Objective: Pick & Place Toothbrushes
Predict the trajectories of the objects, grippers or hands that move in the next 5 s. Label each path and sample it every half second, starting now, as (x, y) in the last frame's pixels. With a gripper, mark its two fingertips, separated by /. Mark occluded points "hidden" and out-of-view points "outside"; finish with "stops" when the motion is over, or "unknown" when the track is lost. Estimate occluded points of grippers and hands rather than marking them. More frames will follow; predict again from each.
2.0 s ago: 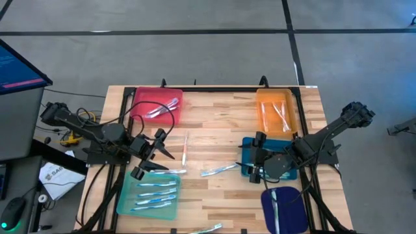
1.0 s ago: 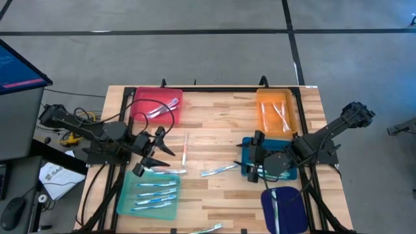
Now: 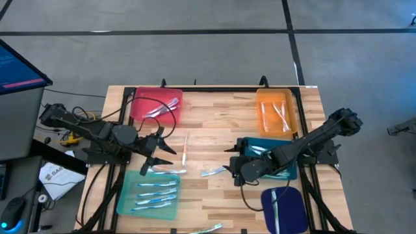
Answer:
robot's left gripper: (176, 155)/(173, 164) (176, 154)/(173, 163) (176, 154)/(173, 163) (175, 158)/(171, 167) (175, 157)/(171, 166) (175, 157)/(171, 166) (178, 148)/(176, 157) (166, 109)/(170, 114) stops
robot's right gripper: (223, 165)/(224, 151) (220, 172)/(225, 162) (212, 181)/(221, 180) (209, 185)/(219, 186) (212, 182)/(221, 180) (223, 186)/(227, 182) (225, 173)/(225, 173) (224, 171)/(224, 171) (224, 171)/(224, 171) (226, 175)/(226, 175) (232, 173)/(232, 173)

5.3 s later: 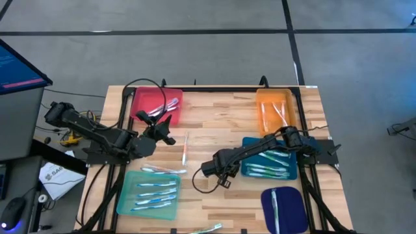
wrapped light blue toothbrush: hidden (217, 168) (214, 165) (211, 165) (209, 166) (206, 168) (203, 172) (202, 174) (203, 175) hidden hidden
robot's left gripper: (167, 110)/(171, 114) (167, 110)/(171, 114) (167, 110)/(171, 114) (167, 110)/(171, 114) (167, 110)/(171, 114) (167, 110)/(171, 114) (167, 110)/(171, 114) (160, 108)/(164, 111) (168, 145)/(169, 151) (164, 149)/(164, 156) (164, 149)/(164, 156)
robot's right gripper: (234, 171)/(234, 171) (232, 160)/(232, 160) (224, 150)/(224, 150) (217, 146)/(217, 146) (207, 146)/(207, 146) (200, 154)/(200, 154) (199, 163)/(199, 163) (196, 170)/(196, 169) (195, 174)/(197, 168) (200, 173)/(203, 165) (203, 176)/(208, 167)

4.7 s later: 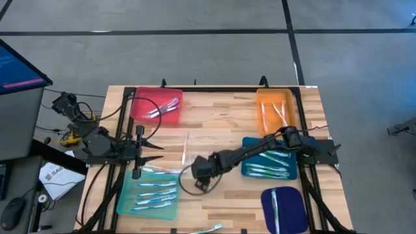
wrapped light blue toothbrush: hidden (208, 172) (209, 168) (211, 162) (194, 166) (177, 169) (173, 166) (178, 166) (183, 172) (181, 166) (180, 164)
robot's left gripper: (164, 149)/(164, 156) (164, 149)/(164, 156) (164, 149)/(164, 156) (164, 144)/(164, 150) (156, 131)/(157, 137) (150, 137)/(150, 144) (150, 138)/(150, 144) (163, 160)/(162, 166) (173, 164)/(172, 171) (171, 159)/(169, 169) (174, 156)/(171, 166)
robot's right gripper: (200, 176)/(205, 168) (207, 176)/(211, 168) (212, 171)/(213, 165) (212, 161)/(212, 161) (182, 166)/(182, 166) (169, 174)/(169, 174) (166, 168)/(166, 168) (187, 160)/(187, 159) (192, 169)/(192, 169) (190, 165)/(190, 165) (189, 163)/(189, 163)

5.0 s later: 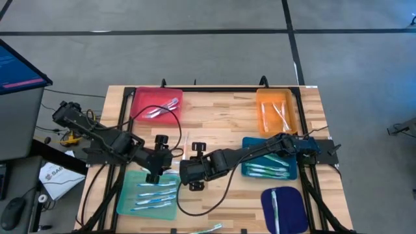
wrapped light blue toothbrush: (180, 164) (180, 163) (179, 163) (171, 165) (160, 175) (159, 183) (159, 181) (159, 184) (159, 185) (159, 187) (159, 190)
robot's left gripper: (174, 156)/(171, 166) (175, 156)/(173, 164) (174, 160)/(174, 161) (167, 163)/(167, 164) (148, 176)/(148, 177) (144, 184)/(144, 185) (145, 184)/(145, 185) (144, 181)/(145, 190) (156, 166)/(158, 174) (157, 158)/(158, 159) (159, 165)/(159, 165)
robot's right gripper: (189, 163)/(189, 163) (189, 163)/(189, 162) (188, 162)/(189, 160) (185, 168)/(186, 159) (189, 170)/(187, 156) (190, 167)/(189, 153) (184, 171)/(182, 157) (181, 175)/(179, 161) (170, 182)/(169, 167) (181, 187)/(182, 170) (181, 186)/(182, 168)

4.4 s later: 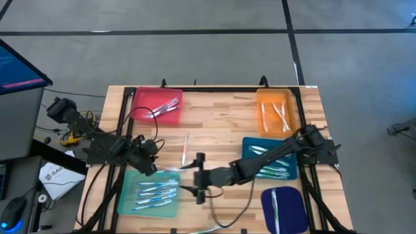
wrapped light blue toothbrush: (159, 186) (159, 189) (159, 192) (159, 196) (159, 200) stops
mint green tray: (149, 194) (149, 197) (148, 201) (148, 204) stops
wrapped blue toothbrush: (157, 183) (156, 186) (156, 189) (155, 192) stops
wrapped blue toothbrush: (157, 192) (156, 196) (156, 199) (156, 202) stops
wrapped blue toothbrush: (157, 199) (156, 202) (156, 205) (156, 209) stops
wrapped blue toothbrush: (152, 205) (152, 209) (152, 212) (151, 216) (151, 220) stops
robot's left gripper: (156, 154)/(158, 157) (159, 165)/(159, 165) (155, 171)/(156, 171) (155, 183)/(155, 183) (166, 169)/(166, 169) (169, 150)/(169, 150) (175, 132)/(175, 132) (177, 128)/(177, 128) (178, 134)/(178, 134) (169, 128)/(169, 128) (164, 128)/(164, 128)
robot's right gripper: (179, 185)/(180, 169) (181, 187)/(182, 170) (181, 187)/(182, 170) (182, 186)/(182, 169) (184, 177)/(184, 161) (185, 157)/(184, 145) (189, 134)/(189, 124) (192, 130)/(191, 120) (193, 140)/(189, 133) (188, 145)/(182, 139) (188, 146)/(181, 139)

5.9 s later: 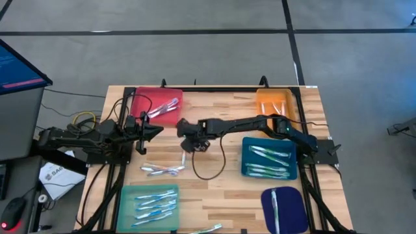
wrapped orange toothbrush: (185, 150) (185, 150) (185, 150) (185, 150) (186, 150) (188, 151) (191, 153) (191, 153) stops
robot's right gripper: (190, 138)/(183, 131) (188, 142)/(179, 136) (190, 149)/(181, 143) (189, 152)/(180, 146) (192, 152)/(184, 146) (197, 153)/(190, 146) (199, 157)/(193, 150) (198, 157)/(191, 150) (195, 154)/(192, 150) (197, 151)/(197, 151) (196, 147)/(196, 147)

